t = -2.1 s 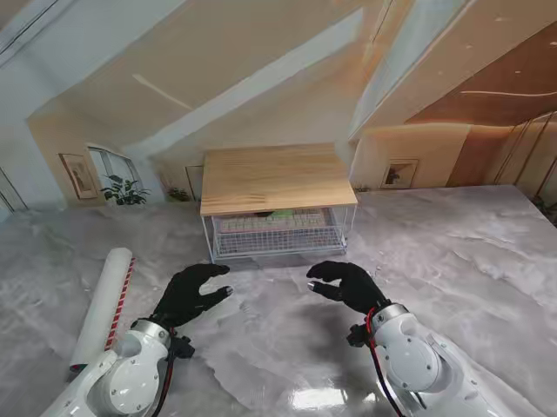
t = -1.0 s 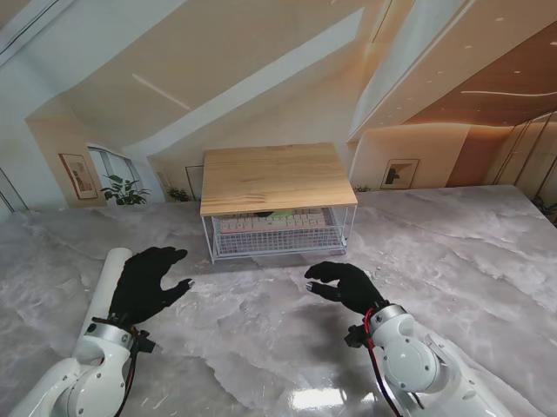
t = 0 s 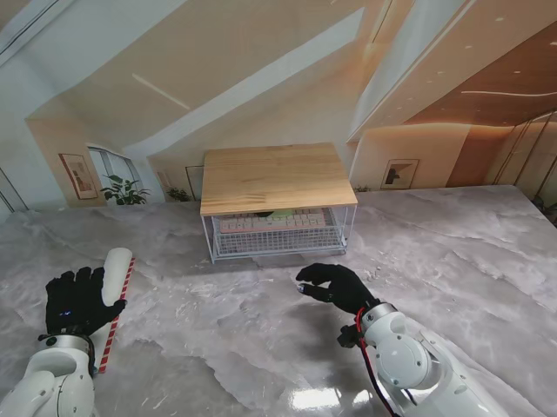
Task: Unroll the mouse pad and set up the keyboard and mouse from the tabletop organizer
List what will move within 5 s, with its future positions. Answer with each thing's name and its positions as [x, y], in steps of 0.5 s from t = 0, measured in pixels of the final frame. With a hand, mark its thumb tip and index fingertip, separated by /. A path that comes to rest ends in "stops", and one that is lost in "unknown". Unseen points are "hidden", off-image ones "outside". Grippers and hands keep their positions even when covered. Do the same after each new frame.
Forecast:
teal striped mouse pad: [104, 308] [104, 308] [104, 308] [104, 308] [105, 308] [107, 308] [122, 306] [157, 303] [196, 302] [220, 294] [235, 288]
left robot hand: [124, 302]/[102, 268] [120, 308]/[96, 277] [119, 312]/[93, 284] [123, 313]/[96, 288] [119, 312]/[96, 287] [115, 311]/[97, 286] [128, 308]/[111, 288] [161, 303]/[144, 286] [197, 302]/[181, 286] [221, 293]/[205, 277] [237, 288]/[221, 273]
right robot hand: [298, 288]/[297, 278] [297, 288]/[295, 279] [296, 288]/[295, 280] [298, 288]/[297, 279] [299, 288]/[298, 279] [300, 288]/[298, 279] [301, 287]/[299, 277] [296, 288]/[294, 278] [279, 297]/[277, 288] [262, 305]/[259, 296] [250, 307]/[251, 291]

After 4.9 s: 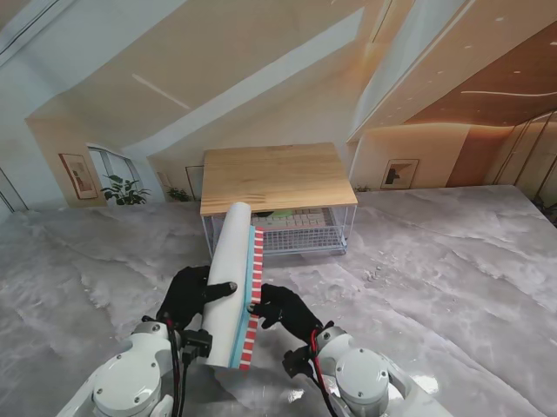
teal striped mouse pad: [233, 288] [244, 292] [248, 295] [256, 315] [262, 321] [264, 319] [266, 316] [267, 311] [262, 313] stops
left robot hand: [236, 287]/[219, 272] [244, 292]/[227, 277] [249, 298]/[231, 283] [256, 323]/[239, 304] [262, 327]/[246, 309] [262, 323]/[249, 301] [261, 320]/[252, 293] [256, 310]/[253, 285] [246, 308]/[248, 281] [245, 311]/[251, 291] [246, 322]/[248, 312]
right robot hand: [249, 308]/[249, 293] [253, 301]/[259, 282] [259, 299]/[264, 280] [267, 313]/[272, 293] [277, 313]/[279, 293] [280, 311]/[282, 291] [283, 309]/[285, 290] [285, 310]/[292, 291] [286, 311]/[293, 292] [289, 313]/[296, 295] [298, 315]/[305, 297]

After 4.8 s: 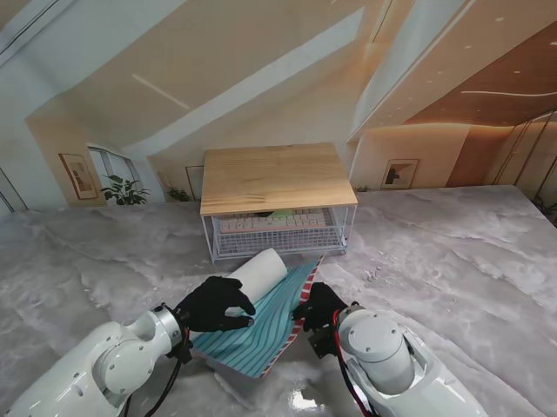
teal striped mouse pad: [256, 313] [259, 313] [266, 314] [272, 315] [289, 316] [310, 315] [328, 311] [333, 308] stops
left robot hand: [252, 321]/[254, 312] [235, 322]/[238, 311] [226, 315]/[232, 300] [218, 309]/[225, 289] [218, 299]/[224, 279] [219, 291]/[225, 271] stops
right robot hand: [293, 315]/[300, 296] [305, 316]/[313, 298] [323, 317]/[330, 298] [340, 318]/[347, 298] [363, 314]/[367, 294] [386, 307]/[388, 288] [400, 292]/[400, 275] [402, 284]/[403, 268] [402, 283]/[404, 268] [401, 289]/[408, 272] [399, 286]/[410, 265]

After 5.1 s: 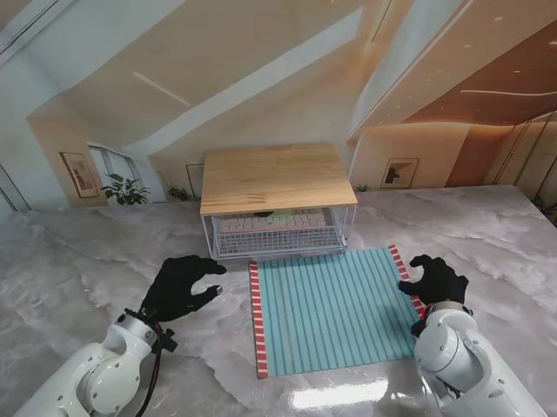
white wire drawer: [277, 221] [277, 221] [277, 221] [277, 221] [277, 221] [277, 221] [277, 221] [277, 222] [277, 224] [277, 227] [278, 232]
pink keyboard: [272, 214] [272, 214] [272, 214] [272, 214] [272, 214] [272, 214] [272, 214] [272, 214] [272, 217] [272, 220] [273, 225]
left robot hand: [221, 289]/[226, 270] [211, 288]/[215, 268] [201, 287]/[205, 265] [192, 286]/[194, 264] [188, 288]/[190, 265] stops
right robot hand: [399, 285]/[411, 263] [370, 284]/[374, 253] [340, 283]/[336, 246] [302, 279]/[291, 244] [288, 267]/[277, 233] [278, 258]/[268, 226] [278, 252]/[267, 222] [283, 251]/[273, 227] [285, 252]/[277, 229] [287, 255]/[278, 233] [288, 263]/[278, 239]

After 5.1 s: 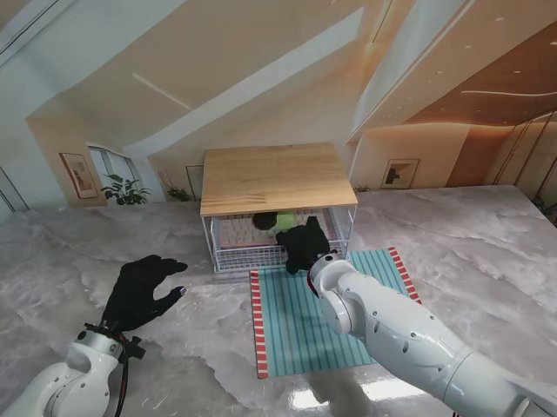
white wire drawer: [278, 233] [279, 238] [280, 243] [280, 245] [280, 247] [281, 249] [281, 252] [282, 258] [283, 265] stops
green and black mouse: [274, 220] [275, 225] [275, 230] [276, 232] [276, 234] [277, 236] [278, 239] [278, 246] [278, 253] stops
pink keyboard: [273, 227] [274, 232] [274, 237] [274, 239] [274, 240] [275, 242] [275, 245] [276, 251] [277, 258] stops
right robot hand: [288, 265]/[278, 241] [288, 272]/[278, 248] [288, 278]/[278, 254] [287, 282]/[278, 258] [288, 282]/[278, 260] [289, 283]/[278, 263] [290, 286]/[278, 267] [290, 295]/[278, 276] [290, 304]/[278, 284] [285, 309]/[278, 286] [279, 302]/[278, 276]

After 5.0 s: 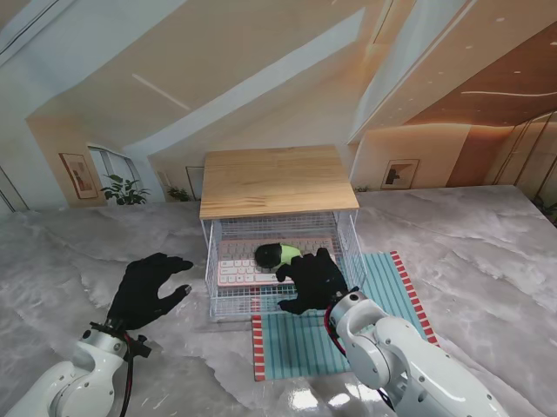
green and black mouse: [278, 256] [278, 256] [278, 256] [278, 256] [278, 256] [278, 255] [277, 253] [277, 251] [276, 251] [274, 248] [268, 248]
left robot hand: [190, 288]/[193, 264] [189, 288]/[191, 264] [184, 288]/[187, 265] [181, 290]/[184, 266] [178, 291]/[180, 266] [178, 290]/[179, 266] [176, 289]/[177, 265] [174, 289]/[176, 265] [173, 289]/[174, 265] [175, 289]/[176, 264] [178, 286]/[180, 262]
right robot hand: [279, 304]/[278, 278] [277, 275]/[265, 248] [274, 262]/[256, 241] [273, 267]/[255, 243] [276, 272]/[255, 247] [281, 273]/[259, 244] [283, 268]/[257, 242] [284, 267]/[256, 241] [283, 266]/[256, 240] [279, 264]/[254, 238] [273, 268]/[249, 237]

